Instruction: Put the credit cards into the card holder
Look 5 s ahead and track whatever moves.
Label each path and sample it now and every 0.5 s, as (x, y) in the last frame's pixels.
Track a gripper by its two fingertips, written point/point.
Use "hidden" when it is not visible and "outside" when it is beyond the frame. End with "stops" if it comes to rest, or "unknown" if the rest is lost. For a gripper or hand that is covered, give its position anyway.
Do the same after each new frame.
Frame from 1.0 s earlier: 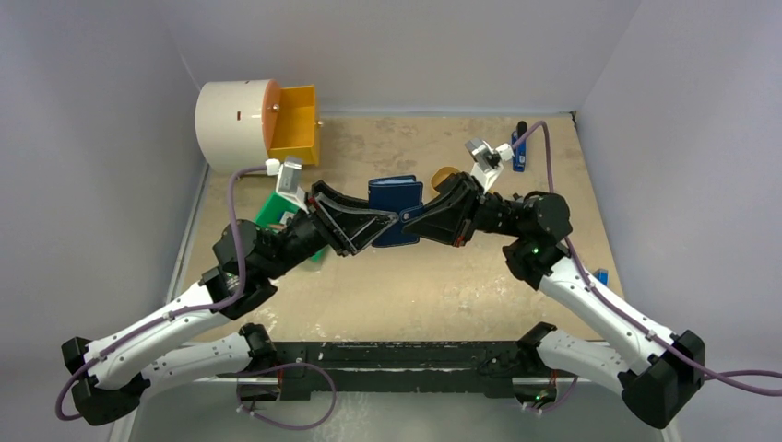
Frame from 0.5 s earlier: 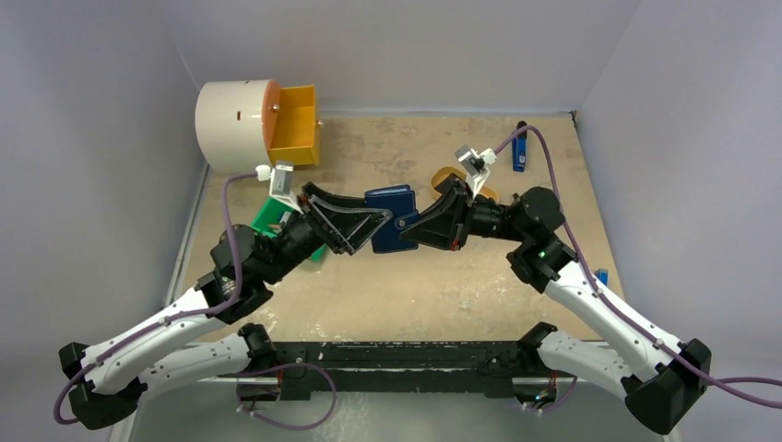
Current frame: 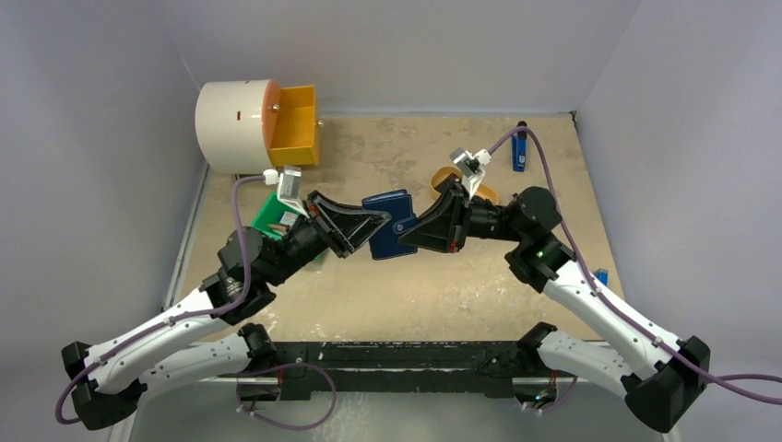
dark blue card holder: (390, 225) (377, 236) (378, 258) (400, 250) (404, 252) (404, 254) (396, 260) stops
robot's left gripper: (388, 212)/(390, 214) (372, 217)/(375, 218) (374, 246)/(378, 246) (399, 241)/(403, 240) (402, 245)/(406, 243) (399, 248)/(405, 246) (382, 254)/(396, 250) (371, 248)/(388, 247) (381, 261)/(393, 262) (369, 258)/(390, 258) (340, 220)/(373, 213)
robot's right gripper: (399, 235)/(398, 233) (408, 246)/(412, 225) (437, 244)/(461, 237) (444, 236)/(467, 231) (442, 239)/(466, 234) (439, 241)/(463, 236) (439, 241)/(462, 236) (437, 241)/(460, 235) (434, 240)/(457, 234) (435, 239)/(459, 234) (450, 200)/(485, 205)

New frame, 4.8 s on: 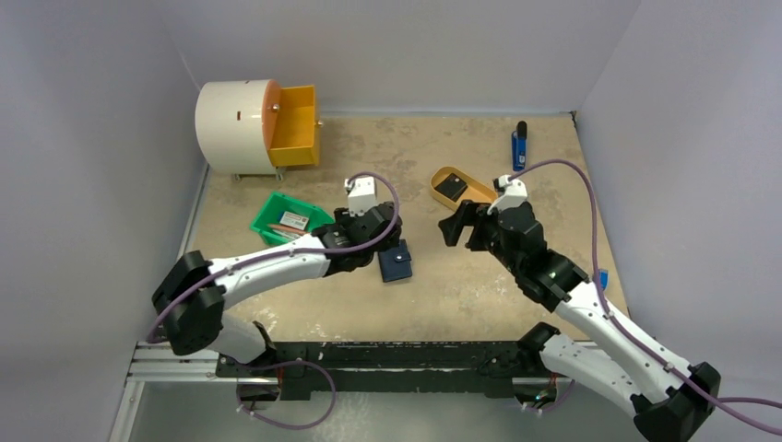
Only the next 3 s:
robot's left gripper: (360, 234)/(390, 230) (317, 198)/(351, 188) (304, 144)/(341, 134) (211, 155)/(251, 137) (233, 162)/(276, 148) (241, 162)/(282, 147) (255, 164)/(296, 151)
robot's right gripper: (441, 222)/(473, 222) (452, 181)/(489, 187) (470, 120)/(515, 122) (540, 148)/(590, 146) (536, 146)/(578, 158) (528, 148)/(573, 148) (505, 154)/(547, 153)

